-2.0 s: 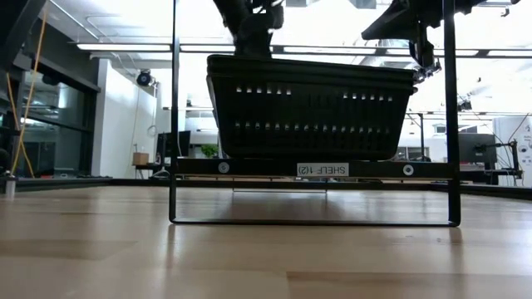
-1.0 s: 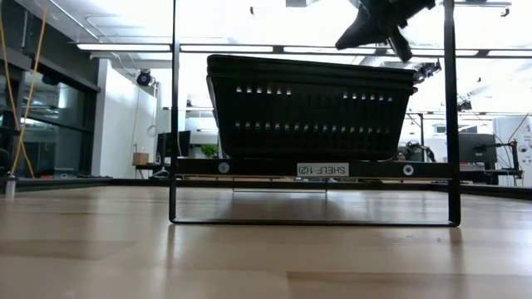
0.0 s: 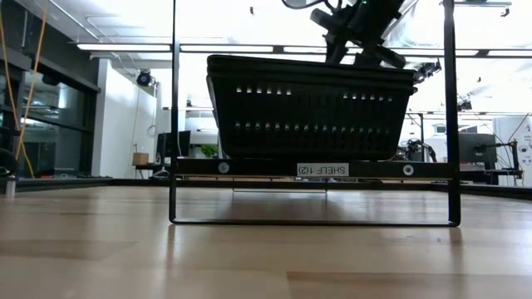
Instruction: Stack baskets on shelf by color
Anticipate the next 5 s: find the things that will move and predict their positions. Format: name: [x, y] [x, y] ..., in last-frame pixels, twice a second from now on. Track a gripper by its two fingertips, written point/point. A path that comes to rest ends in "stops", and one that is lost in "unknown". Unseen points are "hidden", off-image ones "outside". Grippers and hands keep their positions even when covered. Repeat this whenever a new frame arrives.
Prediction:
robot's left gripper: outside outside outside outside outside outside outside outside outside [188, 15]/[188, 15] [164, 99]/[164, 99]
robot's right gripper: [323, 83]/[338, 90] [315, 103]/[328, 108] [321, 99]/[322, 99] [323, 94]/[323, 94] [333, 103]/[333, 103] [326, 82]/[336, 89] [312, 32]/[317, 40] [273, 81]/[273, 81] [279, 67]/[279, 67] [363, 45]/[363, 45] [404, 93]/[404, 93]

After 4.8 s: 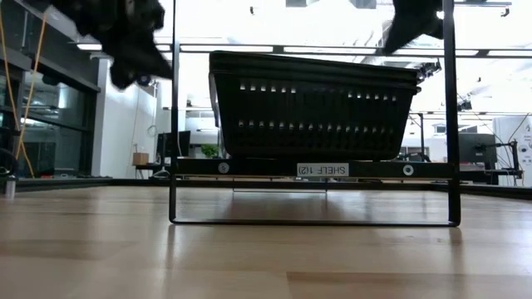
robot's left gripper: [178, 75]/[178, 75] [174, 115]/[174, 115] [213, 142]/[213, 142] [229, 143]/[229, 143] [232, 141]/[232, 141] [233, 137]/[233, 137] [233, 135]/[233, 135] [231, 137]/[231, 137] [229, 99]/[229, 99] [194, 115]/[194, 115] [220, 138]/[220, 138]
robot's right gripper: [382, 54]/[382, 54] [392, 101]/[392, 101] [386, 99]/[386, 99] [385, 99]/[385, 99] [377, 92]/[377, 92] [370, 106]/[370, 106] [345, 118]/[345, 118] [345, 117]/[345, 117] [377, 112]/[377, 112] [384, 118]/[384, 118] [374, 130]/[374, 130]

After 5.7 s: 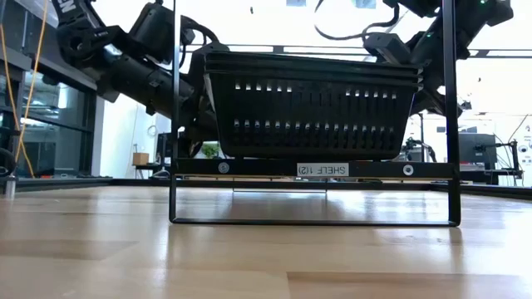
stack of black baskets: [311, 106] [311, 106] [311, 106] [311, 106] [324, 108] [334, 110] stops
robot's left gripper: [252, 138]/[252, 138] [214, 133]/[214, 133] [176, 118]/[176, 118] [218, 148]/[218, 148] [241, 147]/[241, 147] [240, 130]/[240, 130] [217, 13]/[217, 13] outside outside [133, 50]/[133, 50] [140, 72]/[140, 72]
robot's right gripper: [374, 129]/[374, 129] [415, 110]/[415, 110] [402, 112]/[402, 112] [398, 112]/[398, 112] [396, 112]/[396, 112] [396, 112]/[396, 112] [386, 73]/[386, 73] [369, 42]/[369, 42] [367, 41]/[367, 41] [367, 41]/[367, 41] [388, 26]/[388, 26]

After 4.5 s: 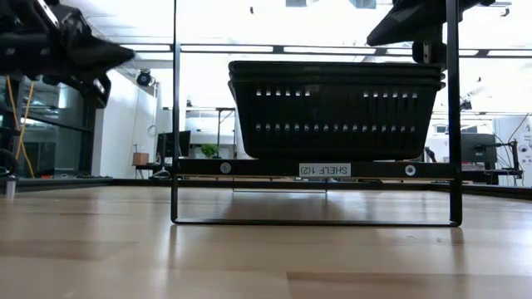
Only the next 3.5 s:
robot's left gripper: [133, 50]/[133, 50] [140, 72]/[140, 72] stops
robot's right gripper: [367, 41]/[367, 41] [388, 26]/[388, 26] [418, 36]/[418, 36] [420, 65]/[420, 65] [418, 74]/[418, 74] stops

